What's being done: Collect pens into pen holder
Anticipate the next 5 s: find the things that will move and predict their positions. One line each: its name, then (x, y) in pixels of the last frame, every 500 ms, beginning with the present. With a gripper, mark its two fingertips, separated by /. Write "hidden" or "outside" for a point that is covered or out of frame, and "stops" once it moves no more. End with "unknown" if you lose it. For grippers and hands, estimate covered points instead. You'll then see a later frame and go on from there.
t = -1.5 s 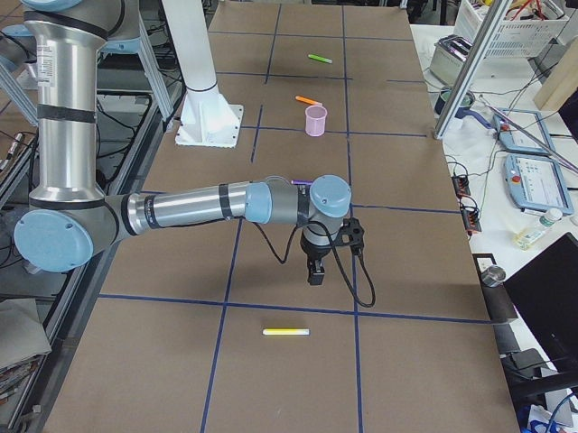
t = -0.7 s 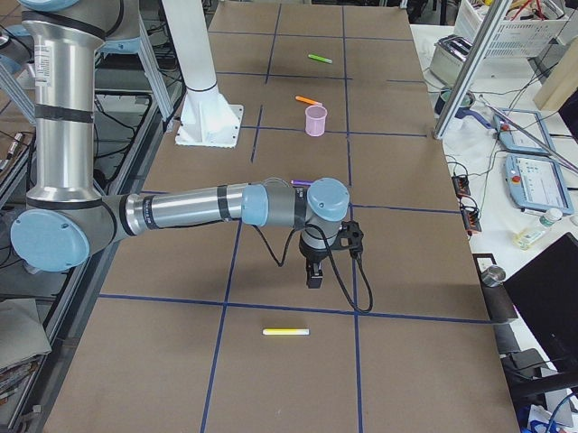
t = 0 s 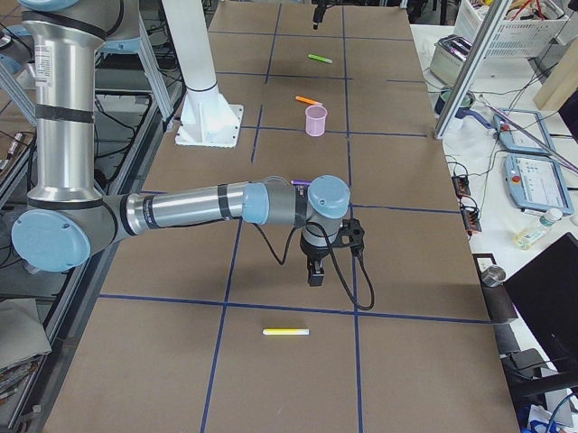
green pen: (320, 59) (320, 59) (320, 59) (320, 59) (320, 59) (323, 60) (326, 62) (327, 67) (326, 84) (325, 92) (321, 104)
robot's left gripper: (318, 23)/(314, 29) (321, 39)/(314, 46) (325, 49)/(318, 57) (325, 54)/(320, 61) (323, 57)/(318, 62) (321, 60)/(319, 62) (323, 62)/(321, 63) (329, 68)/(327, 69) (328, 86)/(326, 87) (327, 93)/(326, 94) (324, 99)/(323, 100)

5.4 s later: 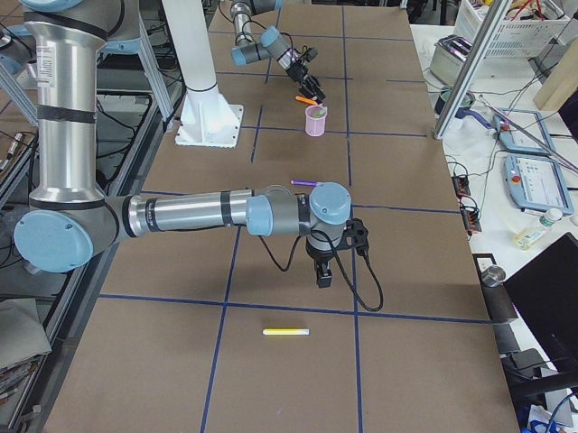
yellow pen: (285, 332) (285, 332) (285, 332) (285, 332) (285, 332) (285, 332) (285, 332) (291, 322) (296, 310) (307, 287) (340, 214)
robot's left gripper: (323, 100)/(321, 103) (332, 87)/(327, 93) (342, 77)/(338, 82) (347, 60)/(344, 69) (349, 39)/(344, 50) (348, 36)/(343, 47) stops
robot's right gripper: (315, 252)/(321, 282) (315, 269)/(322, 298) (314, 297)/(320, 327) (301, 310)/(304, 340) (294, 316)/(297, 346) (293, 317)/(295, 339) (290, 319)/(291, 338) (282, 321)/(283, 335) (284, 322)/(285, 327) (304, 289)/(305, 294) (338, 214)/(338, 219)

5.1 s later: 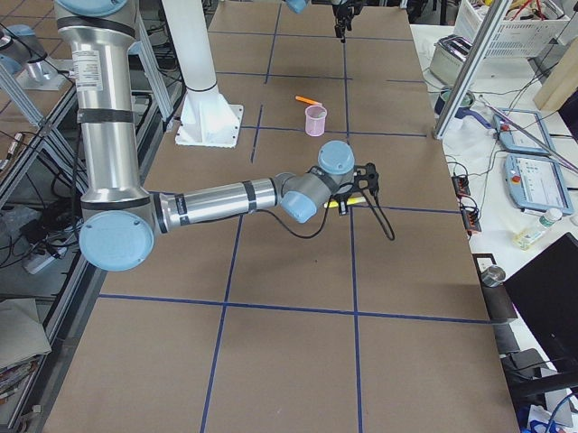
yellow pen: (345, 202) (339, 147) (333, 93) (328, 95) (324, 100) hidden hidden hidden hidden hidden hidden
robot's left gripper: (348, 32)/(343, 43) (348, 29)/(343, 40) (349, 26)/(344, 37) (349, 26)/(343, 37) (349, 26)/(343, 37) (348, 27)/(343, 38) (338, 42)/(333, 51) (322, 68)/(316, 77) (317, 85)/(311, 95) (315, 92)/(310, 100) (310, 98)/(306, 104)
robot's right gripper: (342, 201)/(343, 206) (352, 129)/(352, 134) (332, 92)/(332, 96) (326, 93)/(326, 97) (324, 99)/(324, 103) (322, 96)/(324, 104) (322, 79)/(325, 98) (335, 82)/(339, 102) (348, 99)/(349, 120) (349, 110)/(349, 131) (349, 107)/(349, 129)

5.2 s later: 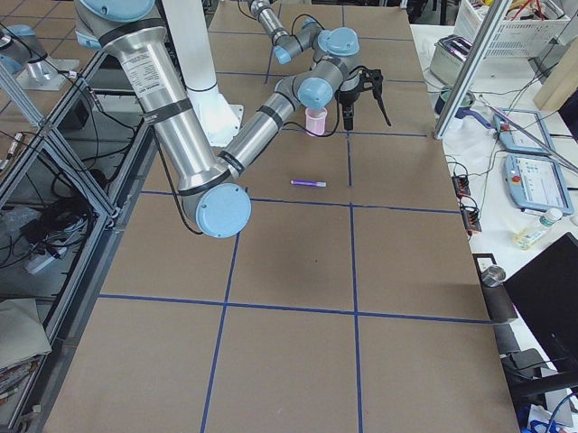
robot's left gripper: (309, 99)/(305, 105) (308, 102)/(307, 104) (317, 91)/(316, 93) (333, 77)/(333, 78) (333, 89)/(332, 91) (328, 98)/(328, 100) (326, 100)/(325, 104) (333, 91)/(330, 98) (351, 71)/(346, 80) (354, 51)/(349, 60) (354, 45)/(349, 54)
robot's right gripper: (349, 107)/(349, 129) (349, 107)/(350, 129) (353, 106)/(353, 129) (357, 106)/(357, 129) (359, 106)/(359, 129) (359, 108)/(359, 131) (358, 111)/(358, 134) (356, 121)/(354, 144) (338, 144)/(336, 164) (319, 155)/(318, 173) (308, 163)/(307, 180)

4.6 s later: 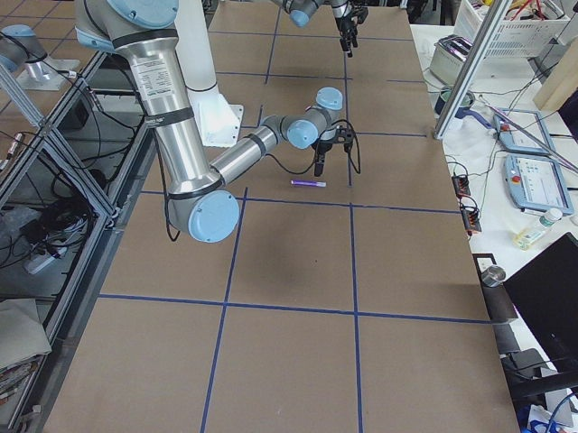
purple pen: (308, 183) (308, 183) (308, 183) (308, 183) (308, 183) (309, 182) (309, 181) (311, 164) (314, 136) (317, 108) (319, 96)
robot's right gripper: (318, 157)/(317, 175) (307, 164)/(306, 181) (308, 171)/(306, 187) (310, 175)/(309, 186) (311, 178)/(310, 186) (311, 180)/(310, 187) (310, 182)/(310, 185) (318, 161)/(318, 164) (324, 118)/(324, 122) (322, 94)/(322, 98) (320, 95)/(320, 98)

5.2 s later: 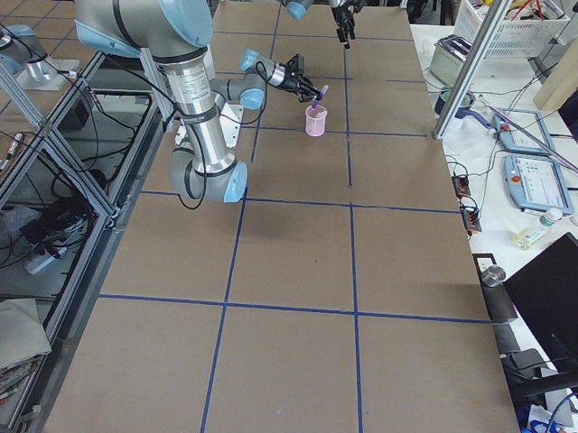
purple pen: (320, 97) (318, 109) (316, 120) stops
robot's left gripper: (352, 41)/(347, 49) (352, 41)/(347, 49) (349, 42)/(344, 50) (346, 35)/(339, 43) (348, 6)/(341, 14) outside outside outside outside stops
robot's right gripper: (321, 96)/(321, 99) (318, 98)/(319, 102) (317, 86)/(318, 101) (331, 103)/(332, 119) (354, 145)/(356, 162) (362, 190)/(363, 213) (355, 241)/(361, 269) (347, 266)/(352, 297) (341, 272)/(345, 303) (339, 274)/(344, 305) (337, 277)/(341, 308)

